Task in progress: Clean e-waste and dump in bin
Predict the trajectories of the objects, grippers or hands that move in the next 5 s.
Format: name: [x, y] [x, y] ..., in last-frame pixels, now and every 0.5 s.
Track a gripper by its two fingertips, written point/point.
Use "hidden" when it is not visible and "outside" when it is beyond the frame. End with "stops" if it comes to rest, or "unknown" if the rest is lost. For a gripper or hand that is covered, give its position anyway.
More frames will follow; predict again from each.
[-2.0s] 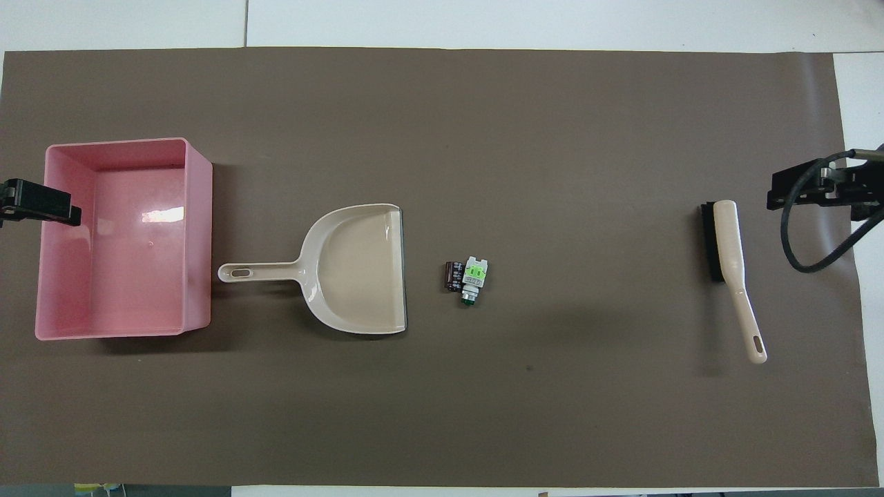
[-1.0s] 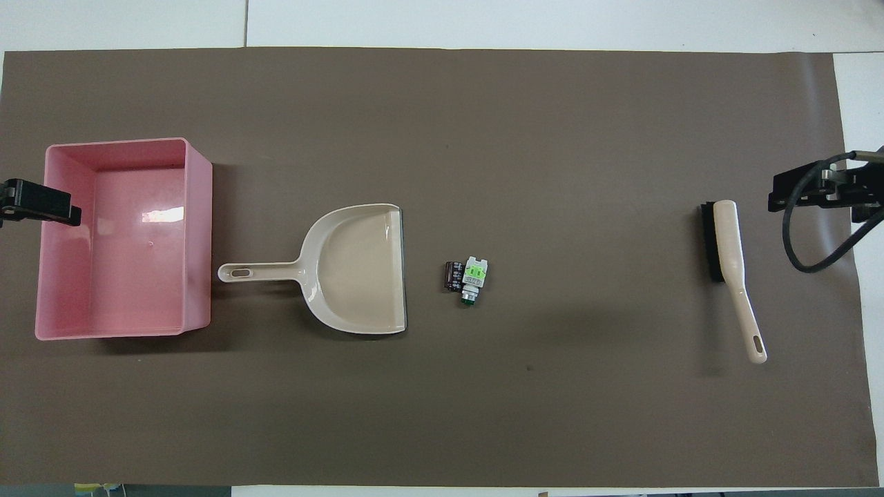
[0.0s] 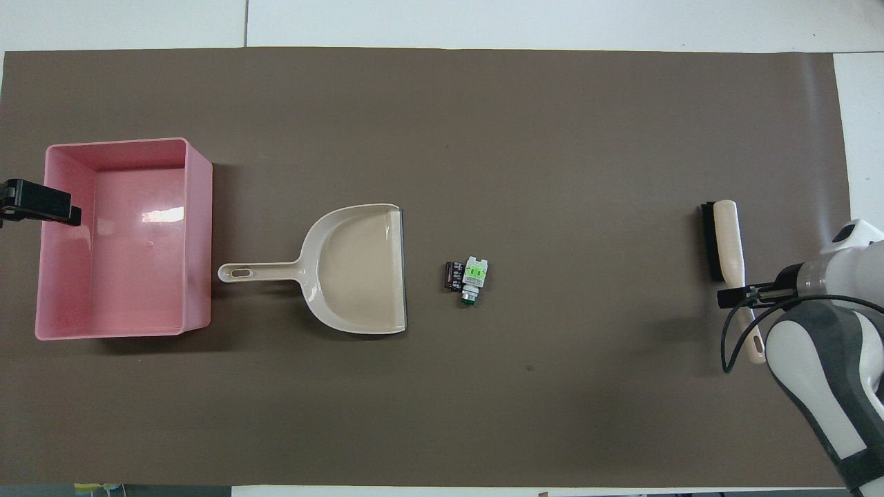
beige hand brush: [732, 273] [732, 273] [732, 273] [732, 274] [730, 272] [723, 263] [676, 252] [624, 268] [587, 281] [549, 297] [535, 300]
robot's left gripper: [66, 215]/outside [66, 215]/outside [66, 215]/outside [66, 215]/outside [67, 215]/outside [131, 238]/[74, 200] [184, 275]/[156, 216] [247, 289]/[229, 234] [275, 291]/[261, 241] stops
robot's right gripper: [775, 295]/[722, 300] [770, 310]/[719, 313] [761, 311]/[722, 313] [754, 313]/[726, 314] [744, 315]/[730, 314] [741, 302]/[727, 302] [686, 295]/[670, 296] [638, 311]/[622, 312] [604, 323]/[589, 324] [563, 340]/[548, 342] [550, 341]/[535, 342]

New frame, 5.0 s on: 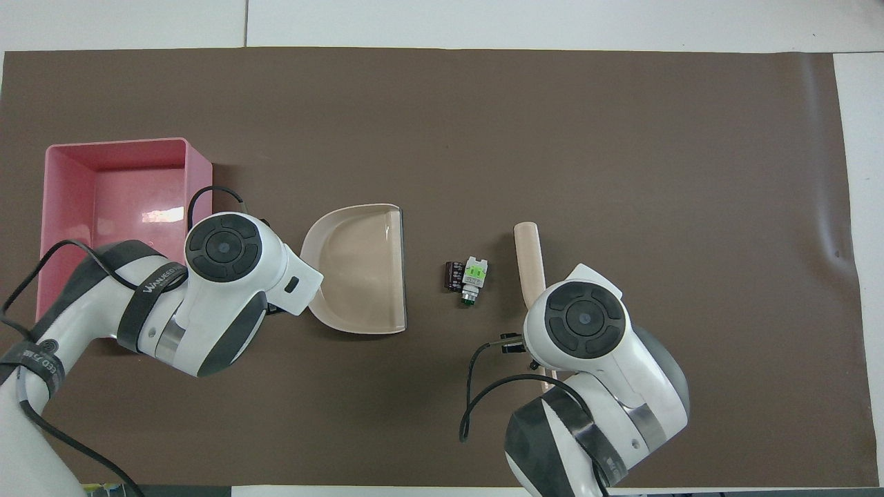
beige hand brush: [535, 300] [530, 298] [526, 299] [512, 307] [496, 314] [455, 323] [404, 327] [424, 320] [495, 295] [617, 261] [729, 268]
beige dustpan: [336, 269] [336, 269] [331, 253] [320, 259] [332, 264] [357, 268] [359, 270] [358, 267] [361, 258] [338, 242] [285, 228]
white and green push-button switch: [474, 280] [474, 280] [474, 280] [474, 280] [469, 281] [431, 290] [380, 292] [378, 286] [381, 277] [358, 265] [307, 254]
small black electronic component: [454, 276] [454, 276] [454, 276] [454, 276] [451, 276] [420, 273] hidden hidden [364, 241] [352, 230] [306, 217]
robot's left gripper: [277, 290]/[266, 244] [278, 282]/[271, 249] [275, 271]/[271, 253] [261, 273]/[259, 254] [273, 271]/[272, 252] [298, 275]/[298, 256] [297, 276]/[298, 258] [296, 275]/[295, 257] [304, 268]/[303, 250] [279, 254]/[277, 235] [215, 242]/[214, 221]
robot's right gripper: [550, 341]/[535, 342] [544, 339]/[530, 340] [534, 342]/[520, 343] [529, 346]/[515, 348] [511, 353]/[497, 354] [456, 370]/[442, 371] [406, 371]/[392, 372] [433, 373]/[419, 374] [509, 342]/[494, 342] [637, 304]/[622, 306] [756, 310]/[741, 314]

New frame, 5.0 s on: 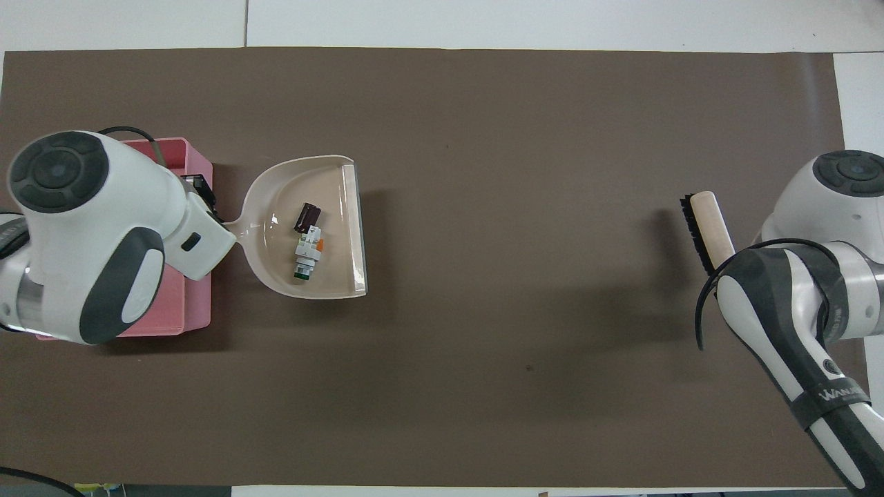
beige hand brush: [729, 268] [758, 281] [739, 287] stops
beige dustpan: [286, 228] [185, 216] [86, 218] [34, 238] [16, 239] [55, 234] [148, 225] [289, 252] [376, 262] [405, 265] [404, 267]
white and green push-button switch: [308, 254] [213, 245] [117, 248] [138, 262] [143, 271] [144, 272] hidden [144, 272] hidden hidden hidden
small black electronic component: [307, 217] [215, 204] [123, 207] [163, 248] hidden hidden hidden hidden hidden hidden hidden
robot's left gripper: [216, 242]/[214, 221] [109, 232]/[107, 210] outside outside outside outside [58, 223]/[60, 198] [220, 250]/[222, 227] [324, 267]/[323, 244] [365, 271]/[365, 249] [365, 269]/[364, 249]
robot's right gripper: [756, 309]/[741, 314] [780, 324]/[765, 326] [760, 330]/[745, 331] [763, 328]/[735, 331] [794, 293]/[738, 300] [857, 232]/[783, 235] outside/[851, 230] outside/[825, 222] stops

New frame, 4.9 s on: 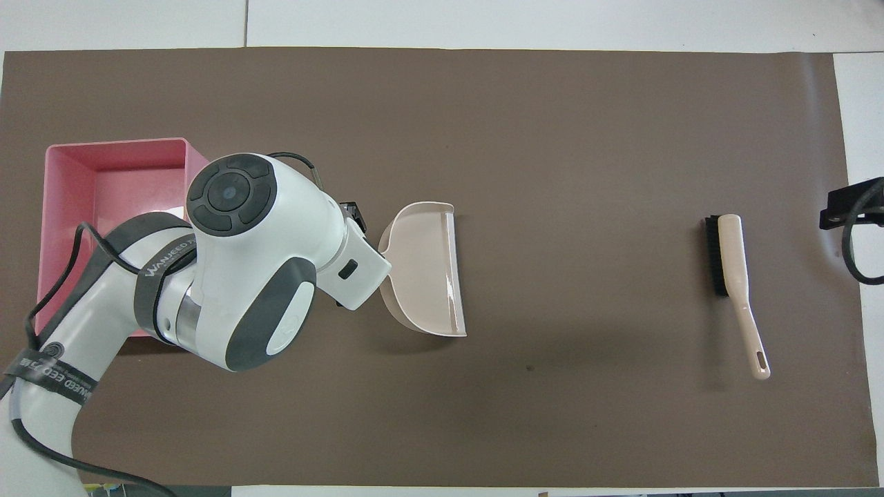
beige dustpan: [405, 268] [403, 266] [397, 264] [387, 268] stops
robot's left gripper: [364, 270]/[363, 249] [361, 269]/[360, 249] [344, 269]/[344, 250] [329, 275]/[328, 257] [327, 282]/[325, 264] [333, 295]/[322, 254] [308, 307]/[280, 262] [222, 291]/[164, 278] [113, 231]/[40, 231] [89, 212]/[13, 214] [90, 214]/[14, 216]

